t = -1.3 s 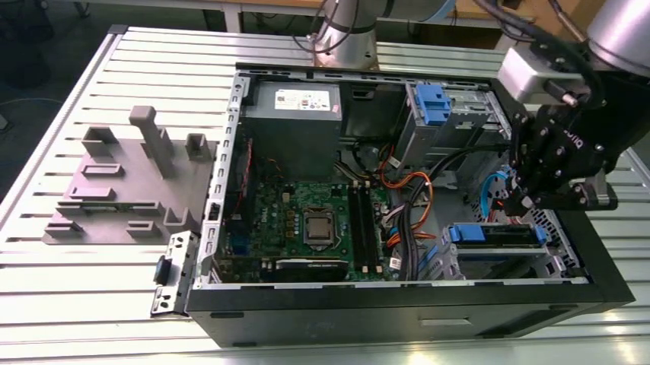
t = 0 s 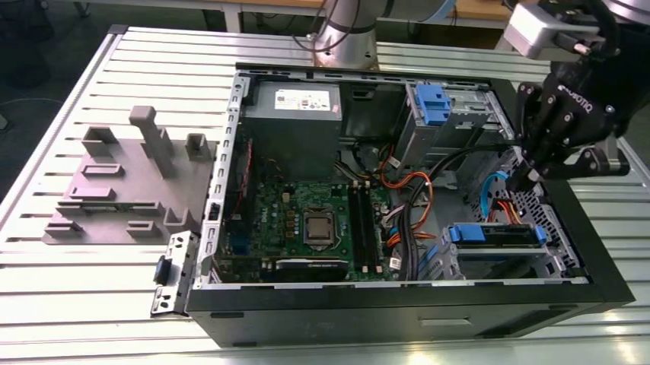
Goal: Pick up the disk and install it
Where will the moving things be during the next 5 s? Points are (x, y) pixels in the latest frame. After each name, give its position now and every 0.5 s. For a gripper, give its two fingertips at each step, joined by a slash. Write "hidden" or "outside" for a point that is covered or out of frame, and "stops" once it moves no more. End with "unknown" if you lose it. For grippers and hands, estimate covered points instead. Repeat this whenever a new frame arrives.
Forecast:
gripper: (519, 187)/(519, 187) (515, 177)/(516, 178) (515, 175)/(515, 176) (513, 175)/(514, 177) (508, 172)/(514, 181) (507, 174)/(513, 183) (506, 178)/(512, 187) (505, 181)/(511, 190) (506, 185)/(509, 189) stops

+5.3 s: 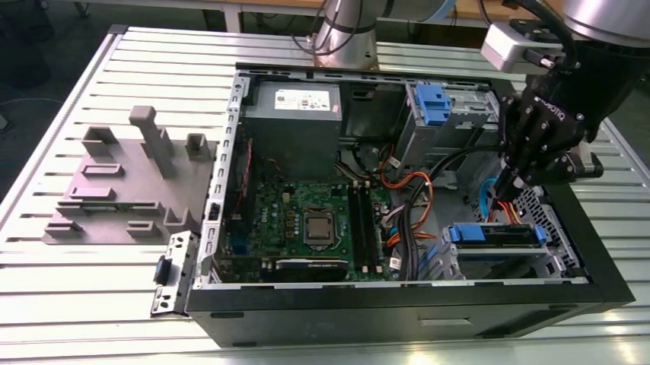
gripper: (504, 192)/(506, 196) (502, 193)/(505, 197) (504, 199)/(507, 203) (506, 204)/(508, 208) (504, 203)/(507, 207) (501, 203)/(503, 208) (502, 210)/(504, 215) (501, 214)/(503, 218) stops

